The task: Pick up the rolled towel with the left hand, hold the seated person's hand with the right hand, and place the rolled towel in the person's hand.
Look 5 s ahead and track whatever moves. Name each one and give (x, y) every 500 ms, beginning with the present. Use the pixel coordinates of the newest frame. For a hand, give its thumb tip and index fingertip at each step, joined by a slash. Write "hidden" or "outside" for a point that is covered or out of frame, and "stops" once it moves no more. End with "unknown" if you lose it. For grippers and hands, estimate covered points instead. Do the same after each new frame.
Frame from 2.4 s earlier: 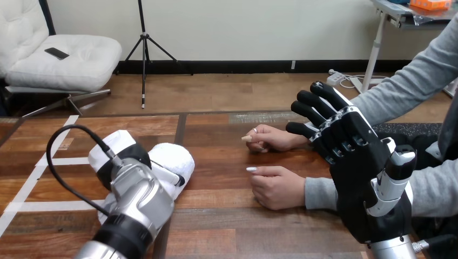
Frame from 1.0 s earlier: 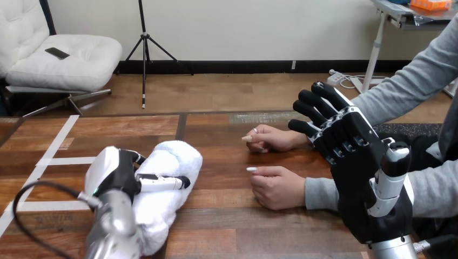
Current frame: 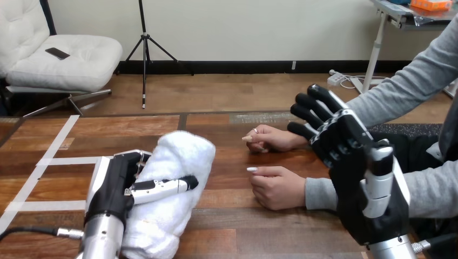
rolled white towel: (169, 195) (168, 172) (152, 138) (147, 132) (153, 142) (158, 150) (161, 154) (162, 157) (164, 160) stops
left robot hand: (198, 181)/(160, 161) (196, 159)/(157, 135) (183, 127)/(138, 97) (177, 122)/(129, 89) (182, 133)/(136, 100) (187, 141)/(143, 107) (189, 146)/(146, 111) (190, 150)/(148, 114) (192, 153)/(149, 115) (193, 155)/(151, 115) (194, 157)/(152, 114)
right robot hand: (383, 143)/(311, 87) (341, 158)/(294, 104) (327, 164)/(291, 119) (319, 166)/(296, 112) (309, 170)/(298, 111) (296, 187)/(288, 126) (289, 201)/(280, 141) (288, 210)/(277, 154) (288, 216)/(277, 163) stops

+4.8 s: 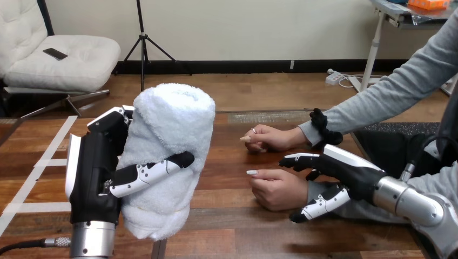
rolled white towel: (166, 160) (167, 161) (167, 161) (166, 161) (165, 160) (160, 161) (156, 161) stops
left robot hand: (194, 157)/(152, 114) (194, 158)/(152, 114) (194, 158)/(152, 114) (193, 158)/(151, 114) (193, 158)/(150, 114) (188, 158)/(146, 114) (183, 158)/(142, 116) stops
right robot hand: (291, 218)/(279, 163) (291, 213)/(281, 158) (294, 212)/(284, 160) (299, 212)/(291, 164) (304, 211)/(298, 166) (310, 209)/(307, 167) (313, 205)/(313, 168) (318, 209)/(314, 169) (321, 213)/(312, 169) (316, 214)/(305, 170) (308, 214)/(298, 170)
human hand (nearer) on the left: (248, 172)/(256, 183) (248, 172)/(256, 183) (247, 172)/(255, 183) (245, 173)/(254, 182) (244, 173)/(253, 182) (240, 173)/(251, 183) (237, 176)/(249, 184) (236, 176)/(249, 184) (236, 177)/(248, 185) stops

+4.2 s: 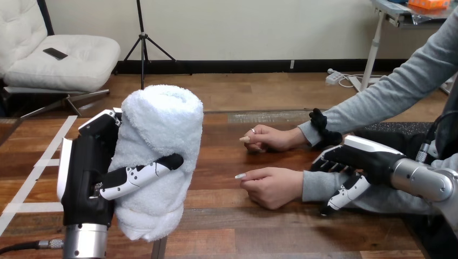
right robot hand: (321, 214)/(310, 170) (313, 214)/(302, 170) (304, 214)/(295, 170) (298, 216)/(291, 171) (298, 221)/(292, 172) (301, 222)/(294, 173) (301, 221)/(296, 173) (302, 220)/(299, 174) (297, 209)/(300, 169) (290, 196)/(300, 164) (288, 191)/(300, 161)
human hand (nearer) on the left: (235, 177)/(248, 185) (234, 178)/(247, 185) (233, 179)/(245, 186) (232, 180)/(245, 187) (231, 179)/(245, 186) (231, 179)/(244, 187) (230, 180)/(243, 188) (229, 182)/(242, 189) (230, 173)/(242, 181) (231, 161)/(241, 171) (232, 156)/(242, 167)

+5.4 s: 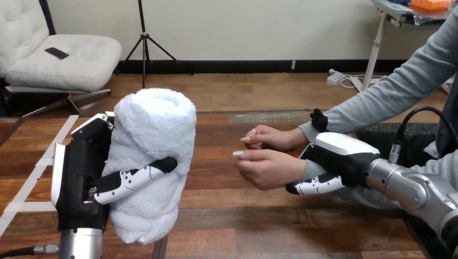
rolled white towel: (150, 165) (150, 165) (150, 160) (152, 148) (155, 132) (162, 121) (172, 119) (180, 122) (189, 125) (197, 127) (204, 128)
left robot hand: (177, 162)/(135, 119) (177, 162)/(135, 119) (177, 157)/(135, 116) (179, 145)/(136, 104) (182, 129)/(138, 89) (187, 115)/(145, 80) (196, 112)/(156, 80) (203, 113)/(165, 84) (211, 114)/(174, 88) (219, 115)/(183, 91) (228, 117)/(192, 92)
right robot hand: (286, 188)/(300, 160) (287, 186)/(300, 158) (287, 184)/(301, 156) (287, 182)/(301, 155) (287, 182)/(300, 154) (286, 182)/(299, 153) (284, 180)/(297, 151) (281, 179)/(294, 149) (278, 177)/(292, 147) stops
human hand (nearer) on the left: (233, 153)/(242, 165) (236, 144)/(242, 157) (237, 138)/(242, 153) (238, 137)/(242, 152) (238, 136)/(240, 151) (237, 132)/(229, 152) (235, 129)/(215, 154) (232, 126)/(212, 154) (228, 124)/(210, 154) (227, 124)/(206, 153) (230, 128)/(200, 150)

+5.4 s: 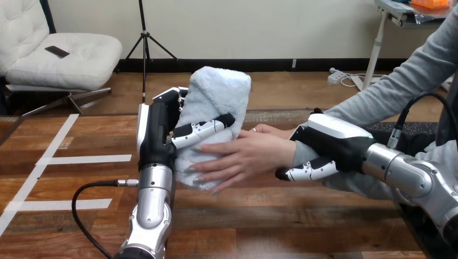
rolled white towel: (210, 129) (215, 129) (218, 127) (220, 126) (222, 125) (224, 125) (226, 125) (227, 125) (230, 127) (233, 122) (236, 116)
left robot hand: (235, 118)/(200, 92) (238, 119)/(204, 93) (240, 116)/(206, 93) (241, 114)/(207, 92) (243, 112)/(209, 92) (245, 111)/(211, 93) (246, 111)/(213, 93) (248, 111)/(214, 93) (249, 113)/(217, 95) (247, 107)/(221, 89) (233, 91)/(221, 77)
human hand (nearer) on the left: (233, 131)/(195, 148) (236, 133)/(194, 148) (239, 131)/(195, 146) (241, 129)/(196, 146) (244, 129)/(200, 145) (247, 127)/(203, 144) (248, 127)/(206, 143) (250, 127)/(209, 143) (252, 127)/(213, 144) (254, 126)/(216, 140) (256, 123)/(216, 133)

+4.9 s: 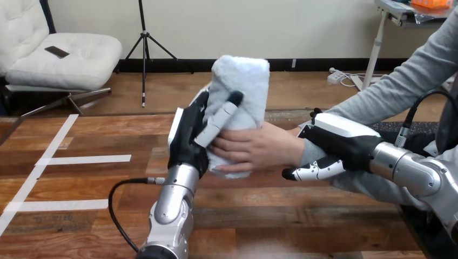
rolled white towel: (236, 117) (236, 115) (233, 123) (233, 126) (236, 122) (238, 121) (238, 124) (239, 126) (240, 126) stops
left robot hand: (239, 92)/(221, 77) (210, 84)/(219, 74) (199, 98)/(214, 85) (191, 107)/(206, 91) (185, 115)/(203, 91) (180, 126)/(201, 94) (178, 139)/(198, 102) (171, 150)/(191, 109) (161, 159)/(183, 115) (153, 163)/(179, 117) (140, 164)/(173, 110)
right robot hand: (282, 173)/(297, 140) (282, 172)/(296, 137) (281, 178)/(293, 138) (281, 173)/(289, 137) (283, 167)/(288, 132) (286, 161)/(288, 128) (292, 153)/(289, 123) (300, 145)/(291, 114) (311, 136)/(293, 98) (325, 128)/(297, 81) (344, 129)/(298, 77)
human hand (nearer) on the left: (256, 124)/(216, 133) (256, 121)/(214, 132) (255, 126)/(213, 143) (256, 128)/(214, 148) (259, 126)/(215, 144) (262, 125)/(217, 142) (261, 128)/(218, 147) (262, 129)/(219, 148) stops

